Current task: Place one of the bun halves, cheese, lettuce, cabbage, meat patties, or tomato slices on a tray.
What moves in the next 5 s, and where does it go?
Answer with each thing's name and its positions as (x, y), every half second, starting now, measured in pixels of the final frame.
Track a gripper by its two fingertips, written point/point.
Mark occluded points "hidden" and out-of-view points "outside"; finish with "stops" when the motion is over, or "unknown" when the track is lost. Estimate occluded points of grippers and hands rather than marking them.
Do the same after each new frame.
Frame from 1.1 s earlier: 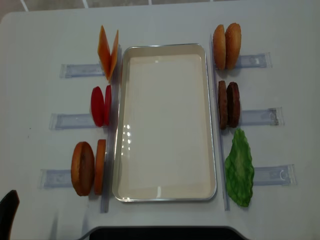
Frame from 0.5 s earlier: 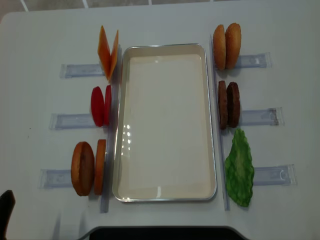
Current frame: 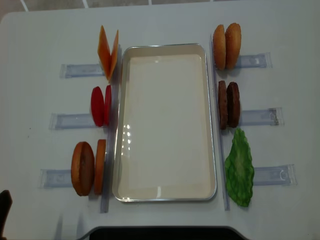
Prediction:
flat bun half with pale centre: (100, 167) (100, 167) (100, 167) (100, 167) (100, 167) (100, 167) (102, 160) (120, 119) (158, 108) (179, 116) (177, 119)
black robot gripper: (7, 190)/(0, 192) (16, 168)/(3, 174) (25, 146)/(6, 156) (59, 142)/(40, 151) (93, 138)/(75, 146) (102, 151)/(86, 156) (107, 152)/(96, 153) (122, 111)/(113, 114) (160, 100)/(152, 104) (182, 108)/(175, 113) (175, 112)/(166, 117)

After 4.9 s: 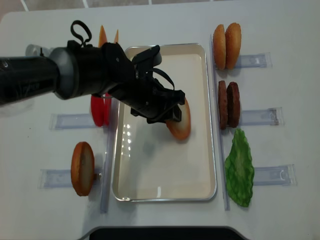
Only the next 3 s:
flat bun half with pale centre: (178, 118) (169, 124) stops
black robot gripper: (182, 111)/(175, 117) (138, 118)/(120, 120) (96, 125)/(78, 127) (53, 132)/(37, 134) (21, 145)/(4, 148) (19, 178)/(1, 180) (14, 192)/(0, 193)

